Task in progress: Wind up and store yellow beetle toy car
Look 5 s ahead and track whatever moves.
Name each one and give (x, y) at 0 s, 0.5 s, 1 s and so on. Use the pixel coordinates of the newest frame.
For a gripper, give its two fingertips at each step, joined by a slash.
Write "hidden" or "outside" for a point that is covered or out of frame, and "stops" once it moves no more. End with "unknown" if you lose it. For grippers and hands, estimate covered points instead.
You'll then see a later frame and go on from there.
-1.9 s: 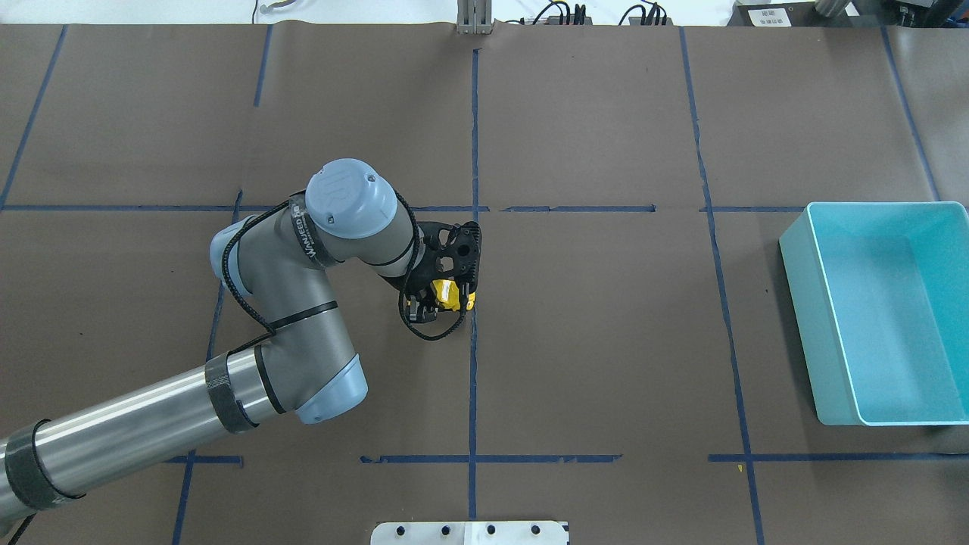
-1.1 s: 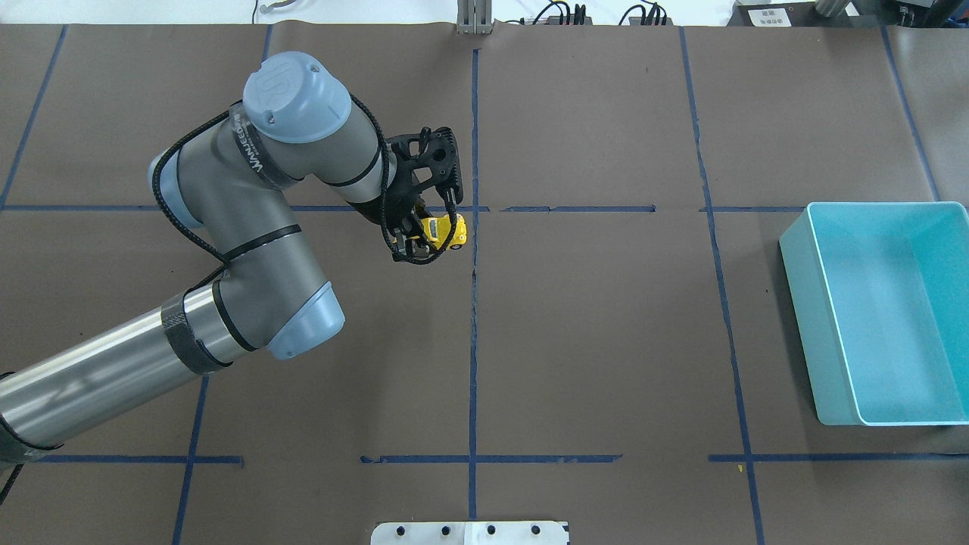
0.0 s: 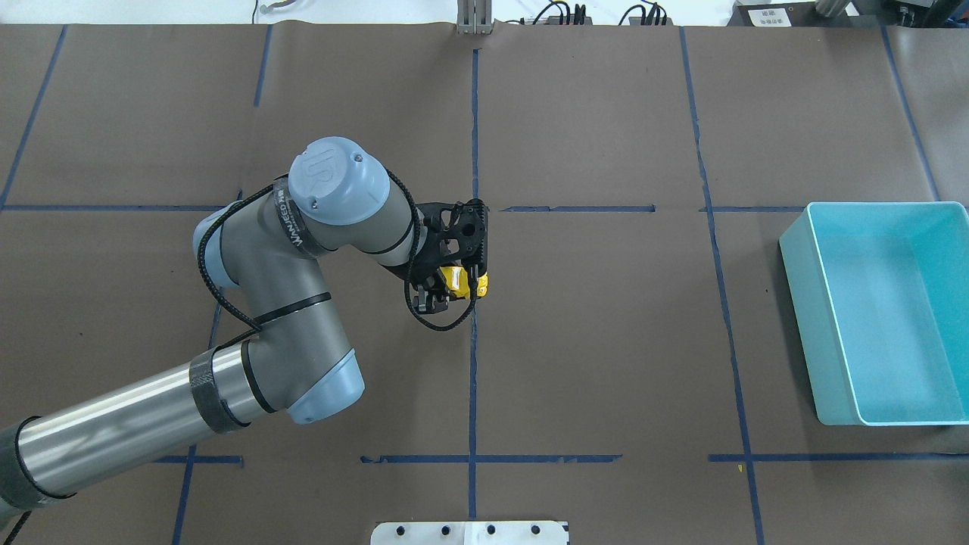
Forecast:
yellow beetle toy car: (451, 282) (456, 297) (459, 309) (459, 316) (454, 318) (435, 311) (399, 302) (411, 302) (516, 309) (707, 319) (753, 322)
robot's left gripper: (451, 272)/(450, 299) (457, 283)/(454, 310) (460, 296)/(458, 323) (460, 305)/(458, 332) (458, 307)/(456, 333) (442, 301)/(439, 327) (403, 291)/(400, 316) (357, 273)/(350, 319) (332, 259)/(324, 311) (300, 238)/(299, 288) (235, 207)/(254, 251)

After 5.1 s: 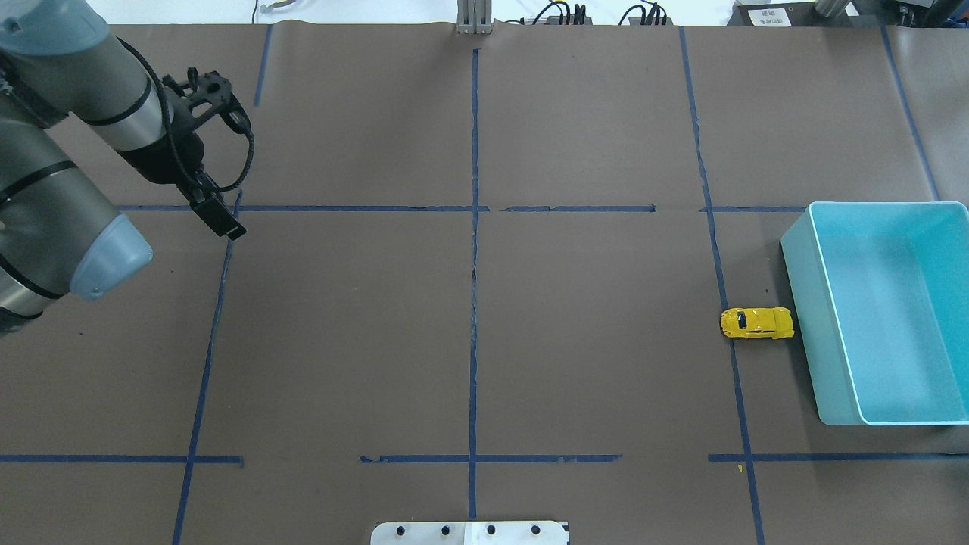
robot's left gripper: (210, 193)/(236, 234) (107, 151)/(158, 176) outside/(31, 156) outside outside outside outside stops
robot's right gripper: outside outside outside (826, 254)/(857, 216) (789, 265)/(813, 220) (769, 308)/(781, 251) (767, 357)/(766, 295) (796, 360)/(783, 297) (774, 356)/(761, 297) (764, 343)/(750, 287) (775, 342)/(759, 287)

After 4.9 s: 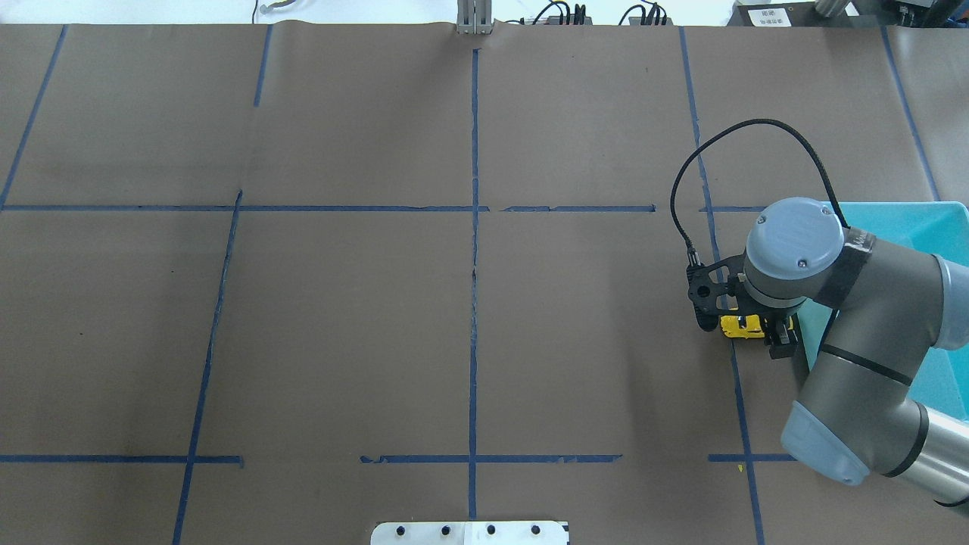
yellow beetle toy car: (757, 322) (757, 322) (757, 322) (757, 321) (774, 318) (830, 307) (899, 314) (912, 321) (909, 323) (887, 325) (874, 325)
robot's right gripper: (771, 341)/(756, 286) (775, 347)/(759, 294) (767, 347)/(753, 300) (761, 335)/(752, 309) (776, 333)/(767, 304) (828, 316)/(814, 286) (905, 328)/(890, 298) (914, 337)/(902, 309) (910, 338)/(899, 311) (903, 337)/(889, 304) (900, 340)/(882, 296)

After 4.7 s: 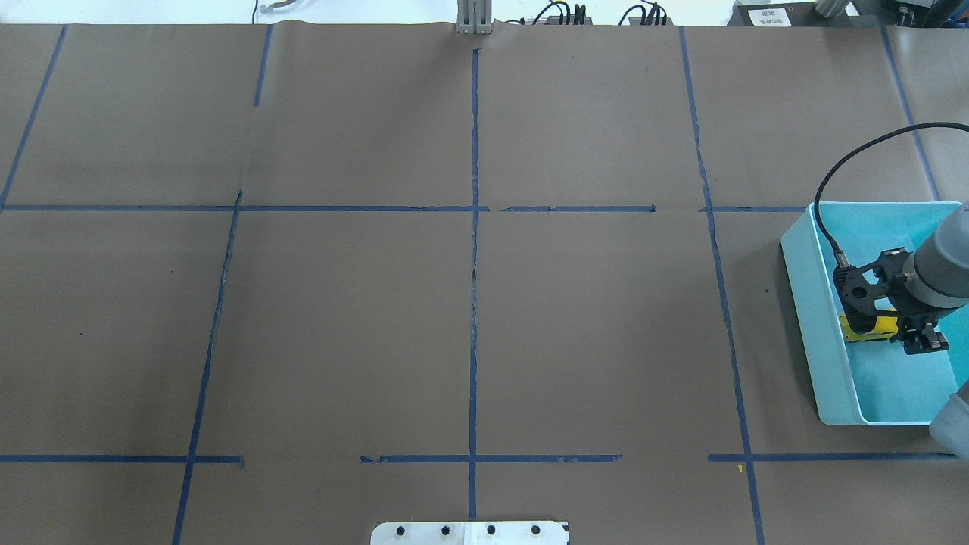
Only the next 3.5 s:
robot's right gripper: (899, 338)/(883, 300) (916, 335)/(898, 278) outside outside outside outside outside outside

